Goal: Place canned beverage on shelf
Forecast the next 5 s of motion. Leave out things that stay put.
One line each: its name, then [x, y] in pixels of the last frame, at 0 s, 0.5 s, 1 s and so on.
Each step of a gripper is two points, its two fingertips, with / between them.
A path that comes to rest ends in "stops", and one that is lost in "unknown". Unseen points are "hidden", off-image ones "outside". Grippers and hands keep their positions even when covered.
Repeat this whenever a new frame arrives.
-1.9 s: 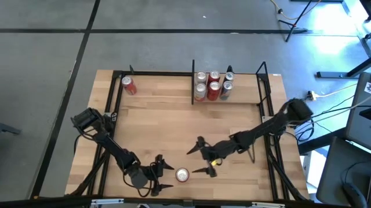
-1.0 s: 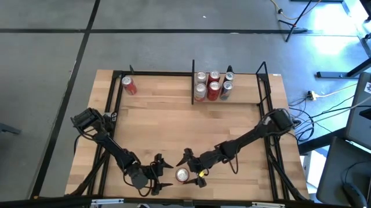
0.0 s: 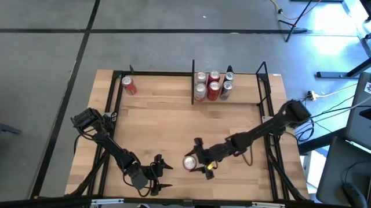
red soda can: [190, 163] [207, 138] [219, 120] [230, 105] [237, 95] [235, 100] [228, 113] [219, 123] stops
robot's right gripper: [188, 169]/[185, 158] [205, 144]/[204, 133] [216, 122]/[218, 112] [227, 108]/[231, 99] [233, 96]/[239, 89] [232, 95]/[238, 89] [224, 118]/[226, 110] [216, 126]/[218, 117] [213, 129]/[216, 118] [214, 126]/[217, 113] [213, 129]/[217, 117]

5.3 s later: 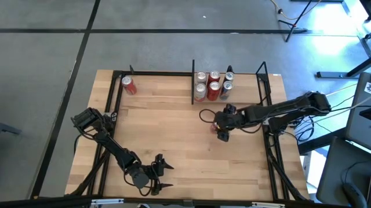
red soda can: [217, 125] [218, 125] [239, 106] [239, 96] [239, 87] [239, 84] stops
robot's left gripper: [174, 169]/[173, 185] [174, 170]/[173, 185] [175, 170]/[173, 186] [179, 168]/[176, 183] [184, 161]/[180, 175] [184, 161]/[179, 175] [184, 161]/[179, 175] [179, 141]/[178, 156] [156, 99]/[164, 110] [138, 84]/[149, 91] [122, 78]/[135, 83]
robot's right gripper: [215, 129]/[219, 117] [216, 129]/[218, 119] [235, 110]/[240, 101] [239, 94]/[244, 86] [238, 87]/[243, 80] [235, 84]/[240, 78] [237, 82]/[244, 73] [225, 94]/[227, 82] [213, 128]/[212, 114] [209, 140]/[206, 126] [209, 140]/[206, 126]

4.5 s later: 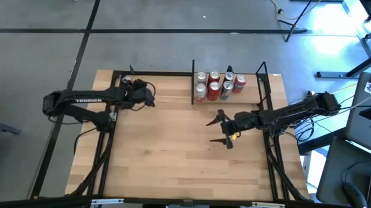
red soda can: [129, 86] [129, 86] [129, 86] [130, 86] [136, 90] [161, 116] [182, 144] [188, 157] stops
robot's left gripper: [138, 84]/[149, 91] [122, 78]/[135, 83] [120, 80]/[133, 82] [121, 83]/[133, 85] [127, 84]/[134, 86] [164, 108]/[166, 115] [183, 139]/[181, 147] [191, 150]/[187, 158] [192, 147]/[186, 159] [173, 145]/[170, 158] [169, 148]/[168, 161]
robot's right gripper: [209, 140]/[206, 126] [209, 140]/[206, 126] [209, 140]/[206, 126] [209, 140]/[206, 126] [209, 140]/[206, 126] [209, 141]/[206, 127] [211, 145]/[207, 132] [211, 145]/[207, 132] [210, 144]/[206, 131] [198, 154]/[194, 141] [189, 160]/[185, 146]

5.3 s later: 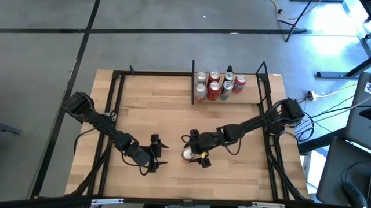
red soda can: [188, 154] [190, 153] [209, 132] [227, 110] [239, 96] [239, 94] stops
robot's left gripper: [169, 149]/[168, 162] [169, 149]/[168, 162] [168, 151]/[167, 164] [169, 150]/[167, 163] [169, 150]/[167, 163] [169, 150]/[167, 163] [169, 151]/[167, 164] [174, 144]/[174, 157] [176, 131]/[176, 134] [164, 126]/[164, 126] [154, 122]/[154, 122]
robot's right gripper: [189, 161]/[185, 148] [189, 159]/[186, 149] [209, 139]/[208, 129] [231, 107]/[236, 99] [238, 91]/[245, 86] [235, 92]/[242, 87] [235, 90]/[244, 83] [225, 98]/[228, 90] [217, 116]/[218, 112] [220, 117]/[220, 117] [227, 120]/[227, 120]

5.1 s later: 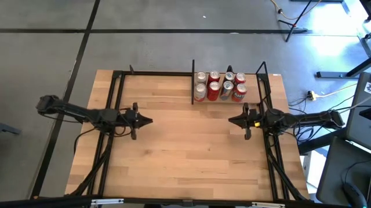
robot's left gripper: [153, 121]/[153, 121] [147, 118]/[147, 118] stops
robot's right gripper: [228, 120]/[228, 120] [232, 119]/[232, 119] [232, 120]/[232, 119] [233, 123]/[233, 123] [234, 130]/[234, 130] stops

